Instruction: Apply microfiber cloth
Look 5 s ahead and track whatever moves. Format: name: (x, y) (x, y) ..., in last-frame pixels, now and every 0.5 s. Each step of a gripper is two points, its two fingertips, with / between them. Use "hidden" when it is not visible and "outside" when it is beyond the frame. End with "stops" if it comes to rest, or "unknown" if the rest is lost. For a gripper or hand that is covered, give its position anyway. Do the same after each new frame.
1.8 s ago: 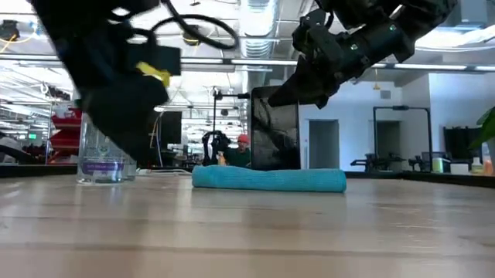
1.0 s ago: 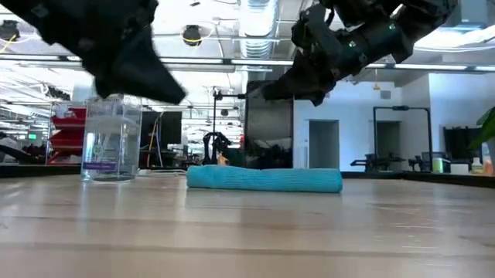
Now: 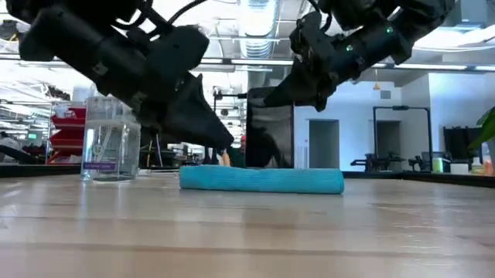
smartphone with pink case: (270, 134) (269, 129) (268, 124) (269, 120) (272, 119) (274, 118) (276, 119) (282, 121) (282, 120) (282, 118) (296, 124)
left gripper: (230, 144)/(230, 139) (236, 152)/(235, 147) (242, 160)/(239, 156) (252, 169)/(248, 164) (256, 173)/(252, 168) (254, 173)/(250, 168) (261, 169)/(257, 164) (268, 165)/(265, 160) (268, 161)/(266, 156) (266, 157)/(265, 152) (264, 154)/(262, 149)
right gripper: (265, 103)/(268, 99) (264, 93)/(268, 90) (263, 84)/(268, 81) (264, 77)/(268, 74) (266, 79)/(270, 76) (267, 80)/(271, 76) (268, 81)/(272, 77) (272, 85)/(276, 80) (272, 83)/(276, 78) (270, 79)/(275, 75) (271, 79)/(273, 84)

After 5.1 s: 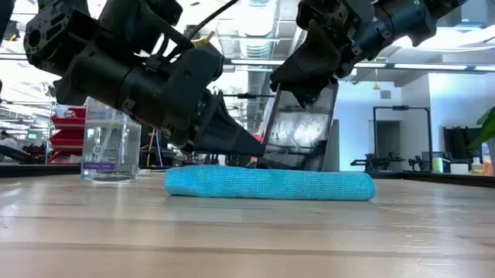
smartphone with pink case: (300, 126) (305, 124) (298, 121) (292, 119) (282, 111) (268, 95) (255, 87) (245, 111) (241, 127) (243, 128) (250, 125)
blue microfiber cloth: (270, 184) (274, 185) (275, 185) (276, 185) (275, 185) (274, 185) (271, 184) (267, 184) (260, 182) (257, 169) (260, 150)
left gripper: (263, 153)/(261, 148) (266, 153)/(264, 148) (265, 150)/(263, 145) (265, 146)/(263, 142) (259, 137)/(257, 132) (246, 118)/(244, 113) (232, 107)/(232, 103) (219, 131)/(220, 126) (213, 144)/(216, 141) (218, 159)/(223, 156) (232, 170)/(238, 166)
right gripper: (271, 79)/(273, 86) (273, 79)/(276, 85) (272, 73)/(276, 78) (272, 66)/(276, 71) (285, 75)/(288, 72) (317, 106)/(318, 84) (347, 139)/(346, 105) (366, 176)/(363, 158) (347, 194)/(343, 184) (299, 168)/(296, 160) (262, 120)/(261, 114)

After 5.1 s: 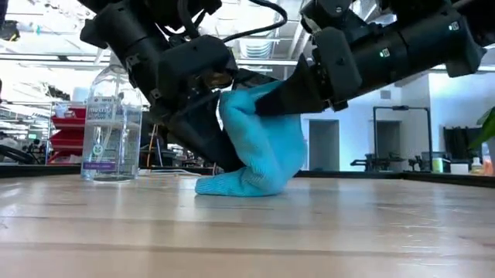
smartphone with pink case: (252, 125) (254, 125) (252, 124) (253, 125) (253, 126) (252, 125) (252, 126) (253, 131) (263, 169) (265, 176) (265, 176)
blue microfiber cloth: (261, 147) (265, 147) (263, 144) (262, 151) (263, 149) (269, 139) (272, 139) (278, 138) (290, 167) (292, 173) (292, 173)
left gripper: (236, 171)/(242, 168) (235, 171)/(241, 168) (237, 171)/(243, 167) (236, 173)/(241, 168) (233, 173)/(238, 168) (230, 172)/(235, 167) (230, 173)/(234, 169) (225, 175)/(230, 171) (216, 176)/(222, 171) stops
right gripper: (256, 110)/(256, 104) (256, 116)/(257, 110) (242, 104)/(243, 98) (248, 125)/(249, 118) (248, 115)/(250, 108) (244, 83)/(246, 76) (248, 85)/(250, 78) (246, 66)/(249, 61) (251, 60)/(257, 57) (259, 102)/(276, 103) (268, 157)/(298, 162)

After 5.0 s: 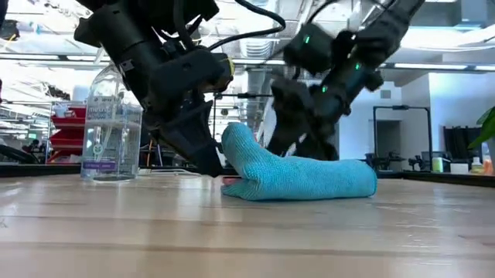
smartphone with pink case: (265, 176) (268, 177) (277, 174) (282, 169) (282, 165) (275, 171) (265, 181) (265, 185) (266, 185) (267, 185) (271, 185)
blue microfiber cloth: (292, 173) (299, 173) (320, 169) (333, 164) (339, 161) (342, 161) (340, 164) stops
left gripper: (216, 176)/(222, 171) (220, 182)/(231, 171) (233, 183)/(243, 170) (242, 178)/(250, 165) (249, 171)/(258, 152) (250, 167)/(261, 139) (241, 166)/(254, 131) (212, 170)/(234, 128) (211, 184)/(240, 146) (215, 192)/(243, 161) (223, 191)/(246, 163)
right gripper: (268, 157)/(298, 162) (259, 158)/(288, 163) (254, 161)/(278, 166) (256, 163)/(276, 166) (260, 164)/(277, 167) (260, 165)/(276, 168) (259, 167)/(273, 170) (257, 169)/(269, 172) (249, 164)/(257, 171) (241, 157)/(247, 168) (241, 144)/(248, 157)

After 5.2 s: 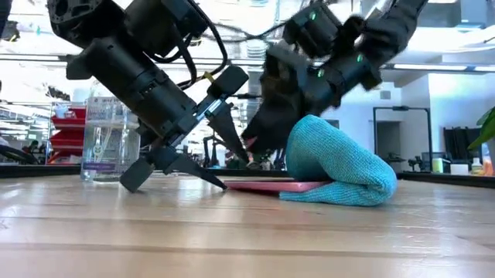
smartphone with pink case: (275, 185) (276, 185) (270, 186) (266, 176) (264, 166) (257, 162) (240, 157) (240, 155) (236, 149) (240, 152) (244, 155)
blue microfiber cloth: (338, 166) (335, 166) (321, 167) (317, 166) (314, 165) (304, 168) (286, 173) (283, 172) (277, 159) (283, 155) (289, 152)
left gripper: (227, 188)/(248, 161) (233, 185)/(254, 158) (226, 188)/(251, 161) (234, 184)/(256, 156) (237, 173)/(259, 155) (229, 159)/(251, 156) (222, 151)/(237, 148) (222, 150)/(238, 146) (220, 150)/(234, 141) (224, 147)/(239, 136) (228, 144)/(243, 131)
right gripper: (242, 137)/(251, 151) (289, 158)/(302, 162) (283, 165)/(298, 168) (278, 165)/(293, 167) (278, 160)/(292, 163) (286, 154)/(295, 155) (294, 154)/(291, 150) (269, 152)/(265, 146) (279, 120)/(280, 114) (280, 118)/(281, 111) (281, 116)/(282, 109)

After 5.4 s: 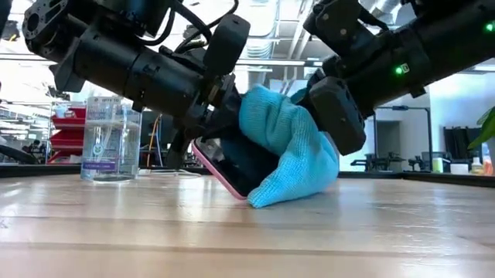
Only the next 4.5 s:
smartphone with pink case: (247, 157) (249, 153) (247, 150) (248, 145) (250, 140) (258, 130) (255, 126) (253, 119) (253, 107) (252, 100)
blue microfiber cloth: (294, 149) (298, 148) (299, 155) (300, 150) (307, 139) (311, 132) (319, 136) (322, 129) (315, 105) (311, 91)
left gripper: (231, 142)/(247, 127) (235, 138)/(251, 123) (238, 133)/(254, 118) (239, 127)/(255, 113) (242, 122)/(258, 108) (251, 114)/(265, 101) (251, 106)/(265, 92) (251, 98)/(265, 83) (251, 87)/(265, 74) (251, 80)/(265, 68)
right gripper: (282, 114)/(283, 107) (287, 113)/(288, 106) (298, 121)/(299, 114) (297, 112)/(298, 105) (295, 96)/(296, 89) (297, 85)/(299, 79) (316, 83)/(317, 77) (322, 72)/(323, 66) (308, 47)/(310, 41) (300, 32)/(302, 25)

